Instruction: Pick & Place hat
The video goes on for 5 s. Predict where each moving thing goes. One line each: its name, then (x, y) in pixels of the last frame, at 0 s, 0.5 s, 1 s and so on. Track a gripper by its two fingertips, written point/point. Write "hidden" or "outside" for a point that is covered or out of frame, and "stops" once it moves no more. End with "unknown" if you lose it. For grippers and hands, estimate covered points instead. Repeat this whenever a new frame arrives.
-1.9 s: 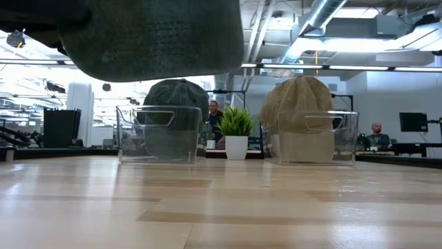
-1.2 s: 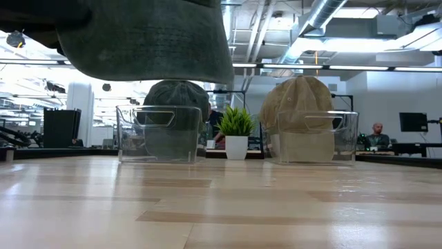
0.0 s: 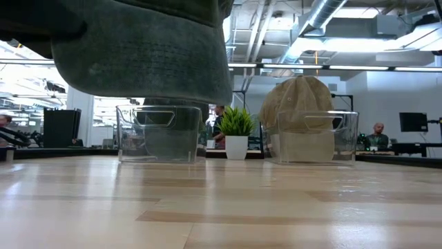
robot's left gripper: (87, 37)/(84, 35) (92, 45)/(89, 43) (92, 43)/(89, 41) (90, 45)/(87, 43) (91, 45)/(89, 43) (88, 42)/(85, 40) outside outside outside outside outside

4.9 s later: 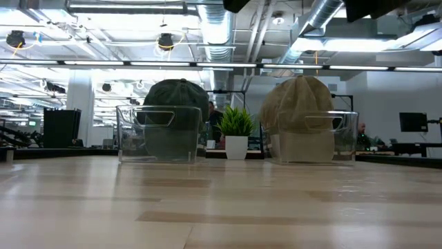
dark green baseball cap: hidden hidden hidden (131, 15) (241, 18) (234, 21) (226, 17) (240, 13) (281, 6) (285, 18) (268, 21)
robot's left gripper: outside outside outside outside outside outside outside outside (123, 18)/(107, 4) outside outside

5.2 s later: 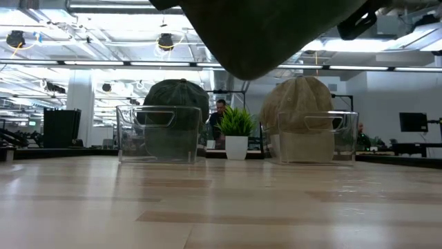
dark green baseball cap: (262, 21) (259, 23) (250, 19) (250, 20) (247, 21) (237, 25) (233, 27) (229, 29) (223, 31) hidden hidden
robot's right gripper: outside outside outside outside outside outside outside outside (294, 1)/(294, 2) outside outside

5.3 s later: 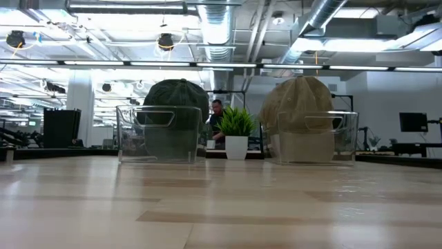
dark green baseball cap: hidden hidden hidden hidden hidden (214, 5) (212, 7) (211, 7) hidden (177, 10) (178, 21)

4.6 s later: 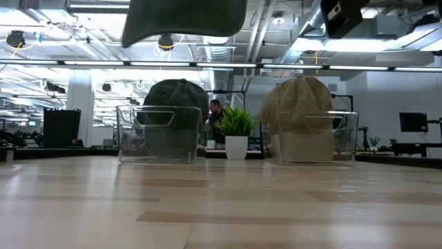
dark green baseball cap: (185, 10) (177, 24) (173, 46) (170, 66) (169, 88) (169, 98) (170, 105) (170, 107) (169, 110) (166, 113) (166, 115)
robot's left gripper: outside outside (176, 4)/(176, 4) (174, 26)/(174, 26) (177, 41)/(176, 41) (174, 64)/(174, 64) (173, 68)/(173, 68) (173, 67)/(173, 67) (174, 67)/(173, 67) (170, 75)/(168, 74) (170, 74)/(168, 73)
robot's right gripper: outside outside outside/(289, 15) outside/(291, 19) (307, 4)/(292, 22) (307, 4)/(292, 22) (304, 7)/(290, 24) (304, 7)/(290, 24) (304, 7)/(290, 24) (304, 10)/(291, 27) (304, 10)/(291, 27)

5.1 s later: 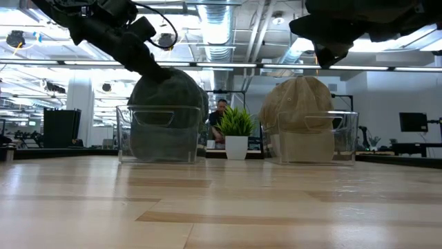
robot's left gripper: (170, 76)/(168, 75) (163, 58)/(162, 57) (153, 31)/(151, 26) (110, 14)/(99, 3) outside outside outside (109, 40)/(103, 33) (116, 62)/(112, 56) (117, 71)/(113, 65) (118, 89)/(114, 84)
robot's right gripper: (305, 12)/(291, 28) (306, 11)/(292, 28) (322, 7)/(304, 25) (301, 9)/(289, 25) outside outside outside (441, 0)/(412, 15) (402, 42)/(385, 51) (374, 66)/(363, 72) (372, 66)/(362, 74)

